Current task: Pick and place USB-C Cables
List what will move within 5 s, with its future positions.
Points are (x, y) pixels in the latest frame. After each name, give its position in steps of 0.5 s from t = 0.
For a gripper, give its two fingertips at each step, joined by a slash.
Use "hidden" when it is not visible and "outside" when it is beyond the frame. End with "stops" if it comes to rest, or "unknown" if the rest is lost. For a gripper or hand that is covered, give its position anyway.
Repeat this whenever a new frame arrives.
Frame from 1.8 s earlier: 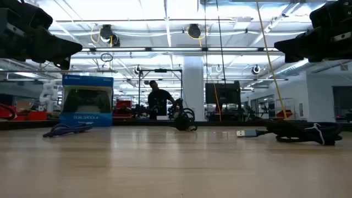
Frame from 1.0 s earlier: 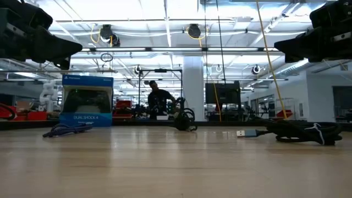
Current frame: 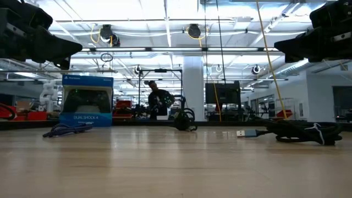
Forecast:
robot's left gripper: (81, 48)/(81, 48) (81, 48)/(81, 48) (81, 48)/(81, 48) (81, 48)/(81, 48) (81, 48)/(81, 48) (81, 47)/(81, 47) (80, 20)/(80, 19) outside outside outside outside
robot's right gripper: (277, 50)/(277, 50) (276, 39)/(276, 39) (275, 15)/(275, 15) outside outside outside outside outside outside outside outside

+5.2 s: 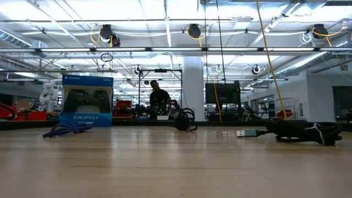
black coiled USB cable: (300, 132) (300, 132) (300, 132) (300, 132) (300, 132) (298, 132) (296, 132) (296, 132) (284, 112) (275, 73) (266, 30)
robot's right gripper: outside outside (301, 14)/(297, 16) (325, 80)/(310, 84) (337, 120)/(319, 121) (335, 128)/(317, 128) (331, 123)/(304, 121) (329, 137)/(313, 135) (314, 115)/(308, 115) (302, 56)/(297, 58) (273, 23)/(271, 25)

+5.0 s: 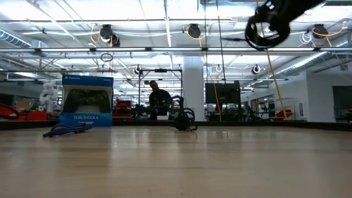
black coiled USB cable: (266, 30) (248, 26) (231, 22) (219, 21) (216, 30) (214, 41) (218, 44) (222, 48) (224, 50) (225, 49) (225, 46)
robot's left gripper: outside outside (166, 1)/(166, 0) outside outside (212, 3)/(213, 11) (215, 5)/(212, 17) (225, 12)/(222, 26) (227, 20)/(224, 28) (231, 20)/(228, 27) (229, 27)/(227, 29)
robot's right gripper: (273, 23)/(271, 25) (238, 15)/(236, 17) (224, 17)/(222, 18) (223, 7)/(222, 9) (219, 15)/(218, 18) (221, 26)/(220, 30) (228, 28)/(226, 32) (234, 31)/(232, 35) (237, 31)/(235, 35) (239, 30)/(237, 33) (241, 26)/(238, 30)

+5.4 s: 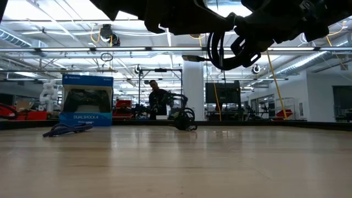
black coiled USB cable: (225, 45) (224, 41) (224, 38) (210, 23) (165, 5) (118, 1) hidden hidden hidden hidden hidden
robot's left gripper: (230, 23)/(228, 24) (231, 20)/(230, 20) (232, 17)/(231, 17) outside outside outside outside outside outside outside outside
robot's right gripper: (241, 25)/(238, 29) (242, 25)/(239, 29) (243, 19)/(234, 32) outside/(240, 32) outside/(253, 24) outside/(257, 19) outside/(257, 19) outside/(255, 20) outside/(255, 20) outside/(254, 17) outside/(253, 17)

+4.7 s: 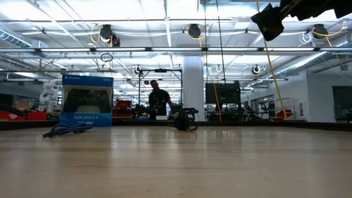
robot's left gripper: outside outside outside outside outside outside (26, 38)/(25, 35) (67, 55)/(69, 54) (76, 74)/(79, 73) (79, 99)/(87, 101) (72, 116)/(85, 122)

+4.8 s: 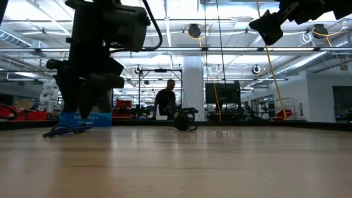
purple braided USB cable: (67, 130) (69, 130) (70, 130) (72, 130) (54, 101) (36, 71) hidden hidden hidden hidden hidden
robot's left gripper: (71, 110)/(83, 116) (70, 127)/(80, 132) (77, 132)/(80, 134) (79, 131)/(80, 132) (81, 98)/(82, 98) (34, 73)/(35, 72) (21, 43)/(20, 42) outside outside outside outside

